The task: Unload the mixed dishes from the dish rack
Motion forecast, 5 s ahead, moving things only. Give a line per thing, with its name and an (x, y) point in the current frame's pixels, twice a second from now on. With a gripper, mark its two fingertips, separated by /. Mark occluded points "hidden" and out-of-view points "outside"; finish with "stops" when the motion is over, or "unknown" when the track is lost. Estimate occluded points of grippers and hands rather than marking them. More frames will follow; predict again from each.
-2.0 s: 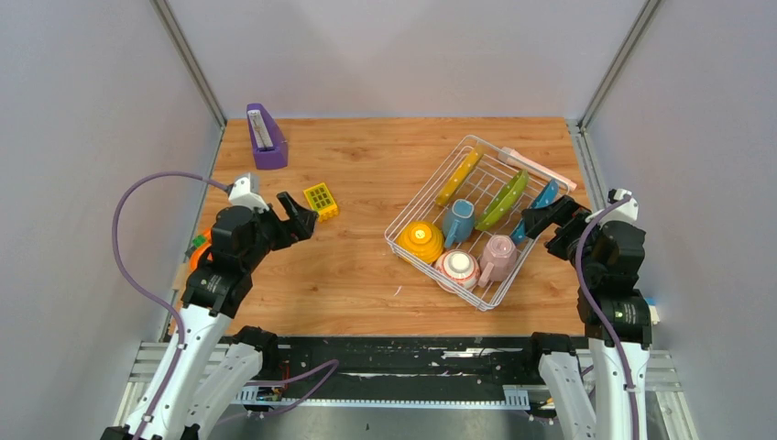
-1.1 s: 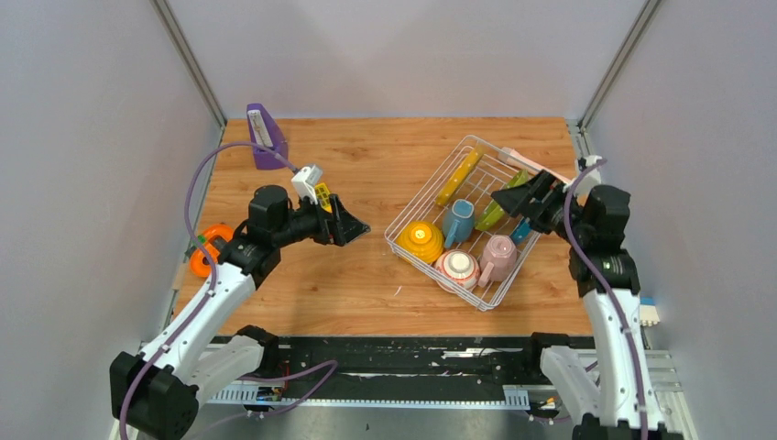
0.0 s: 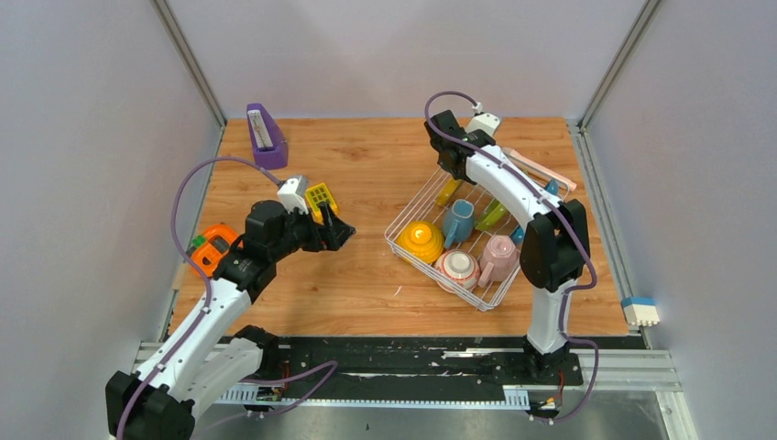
yellow dotted plate: (459, 176) (459, 176) (460, 174) (463, 169) (465, 166) (454, 181) (421, 215) (406, 230) (404, 238) (365, 246) (309, 253)
robot's left gripper: (327, 228)/(353, 229) (326, 229)/(353, 229) (324, 229)/(352, 228) (321, 231)/(350, 230) (319, 231)/(348, 230) (324, 232)/(351, 231) (354, 226)/(369, 224) (374, 232)/(379, 231) (374, 240)/(376, 239) (348, 243)/(351, 241) (287, 263)/(291, 259)
robot's right gripper: (458, 163)/(476, 173) (465, 166)/(473, 170) (466, 162)/(474, 166) (470, 157)/(478, 161) (482, 148)/(490, 153) (478, 167)/(486, 172) (435, 215)/(440, 218) (424, 214)/(427, 217) (420, 213)/(432, 223) (431, 209)/(448, 222) (440, 210)/(461, 222)

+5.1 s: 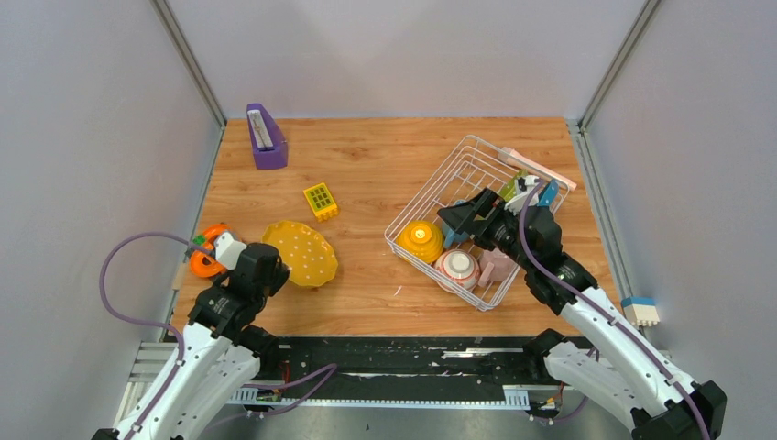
robot's left gripper: (279, 269)/(283, 265) (269, 282)/(272, 276) (274, 283)/(279, 272) (278, 290)/(283, 279) (276, 302)/(285, 281) (265, 296)/(282, 266) (296, 245)/(325, 235) (306, 242)/(336, 236) stops
robot's right gripper: (440, 211)/(462, 223) (445, 208)/(466, 220) (442, 209)/(464, 222) (444, 209)/(465, 223) (446, 209)/(467, 223) (449, 208)/(473, 223) (467, 188)/(501, 204) (488, 183)/(522, 201) (493, 190)/(517, 205) (502, 195)/(514, 203) (507, 196)/(514, 201)

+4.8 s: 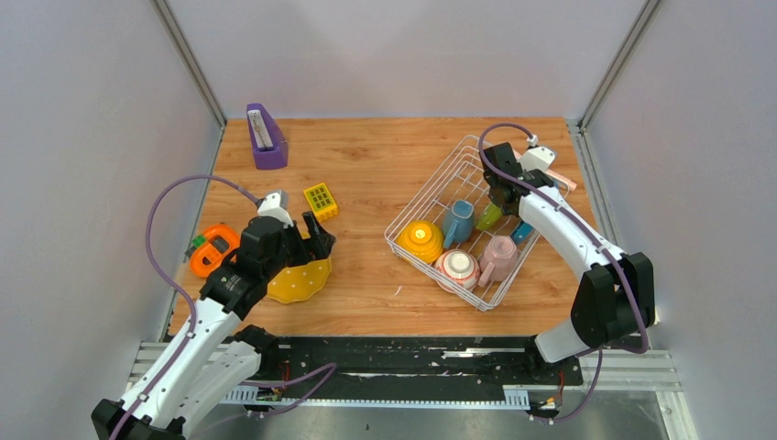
green dotted plate: (501, 201) (503, 199) (509, 187) (494, 190) (460, 205) (427, 220) (411, 227) (405, 231) (402, 237) (388, 238) (329, 249)
robot's left gripper: (302, 244)/(333, 237) (300, 245)/(331, 238) (300, 245)/(331, 238) (301, 245)/(331, 238) (321, 242)/(347, 238) (355, 239)/(369, 237) (372, 234)/(379, 233) (378, 233)/(381, 232) (376, 243)/(378, 241) (360, 243)/(363, 240) (302, 256)/(305, 252)
robot's right gripper: (507, 196)/(514, 201) (507, 193)/(515, 198) (522, 178)/(530, 183) (521, 164)/(529, 169) (459, 190)/(465, 193) (441, 213)/(444, 215) (431, 220)/(432, 223) (429, 222)/(430, 226) (427, 222)/(433, 232) (435, 210)/(446, 230) (449, 199)/(462, 219)

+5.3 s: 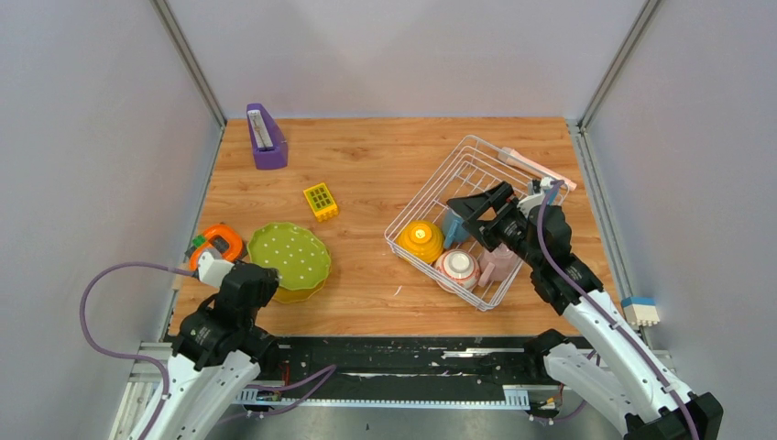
robot's left gripper: (270, 274)/(274, 269) (268, 283)/(272, 277) (275, 282)/(278, 276) (276, 282)/(279, 276) (273, 297)/(279, 285) (269, 306)/(284, 277) (254, 276)/(275, 249) (300, 242)/(331, 232) (307, 238)/(339, 230) stops
robot's right gripper: (450, 200)/(463, 221) (450, 202)/(464, 223) (449, 202)/(464, 223) (450, 202)/(464, 222) (451, 201)/(465, 222) (451, 203)/(466, 223) (478, 184)/(506, 205) (530, 185)/(563, 211) (524, 196)/(550, 214) (527, 203)/(543, 215) (534, 208)/(543, 214)

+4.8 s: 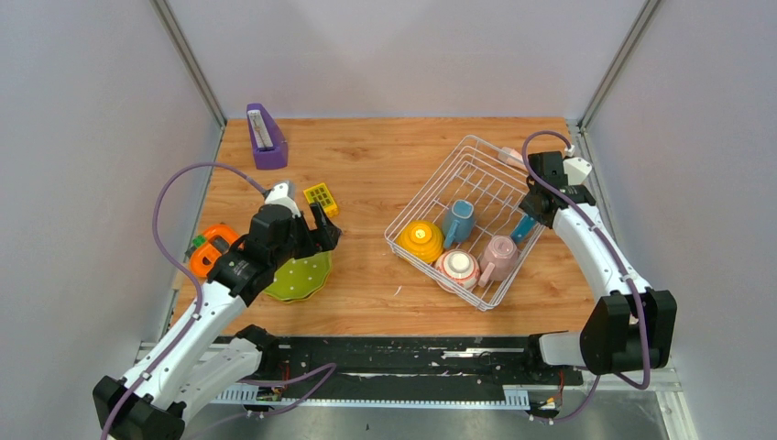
blue dotted plate: (534, 212) (535, 210) (538, 207) (543, 201) (526, 196) (464, 199) (437, 217) (416, 231) (410, 233) (382, 238) (319, 239)
robot's left gripper: (308, 238)/(339, 231) (308, 238)/(339, 231) (308, 239)/(339, 231) (308, 239)/(339, 231) (312, 238)/(343, 232) (337, 237)/(362, 233) (373, 234)/(385, 231) (386, 235)/(389, 234) (384, 242)/(386, 240) (364, 243)/(366, 241) (298, 254)/(302, 250)
robot's right gripper: (533, 208)/(542, 214) (535, 209)/(543, 214) (539, 203)/(548, 207) (551, 193)/(560, 198) (549, 181)/(558, 186) (476, 195)/(482, 197) (440, 221)/(443, 223) (428, 223)/(430, 225) (429, 215)/(442, 226) (443, 208)/(460, 223) (454, 206)/(473, 223)

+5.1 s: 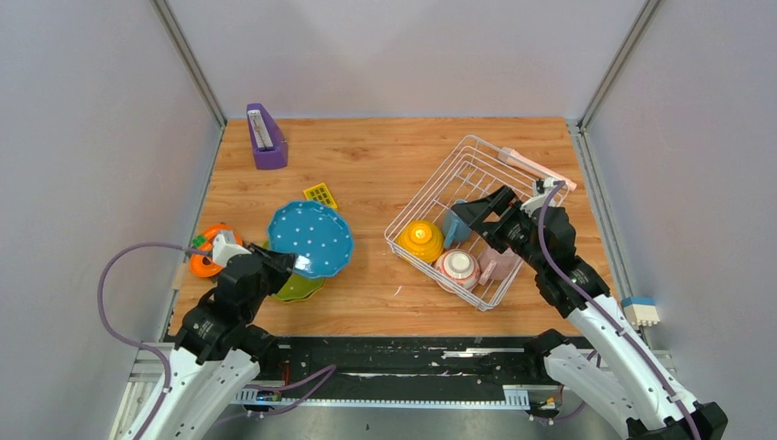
blue dotted plate: (311, 239) (290, 253) (287, 258) stops
robot's left gripper: (290, 258)/(294, 253) (268, 275)/(273, 270) (265, 279)/(269, 273) (268, 283)/(272, 277) (270, 286)/(276, 276) (267, 295)/(278, 275) (259, 297)/(277, 267) (282, 256)/(312, 243) (297, 246)/(328, 239) stops
robot's right gripper: (454, 206)/(474, 224) (455, 207)/(475, 225) (458, 205)/(477, 224) (462, 203)/(481, 222) (464, 204)/(483, 224) (464, 206)/(483, 226) (465, 210)/(487, 229) (463, 215)/(493, 232) (442, 213)/(473, 227) stops

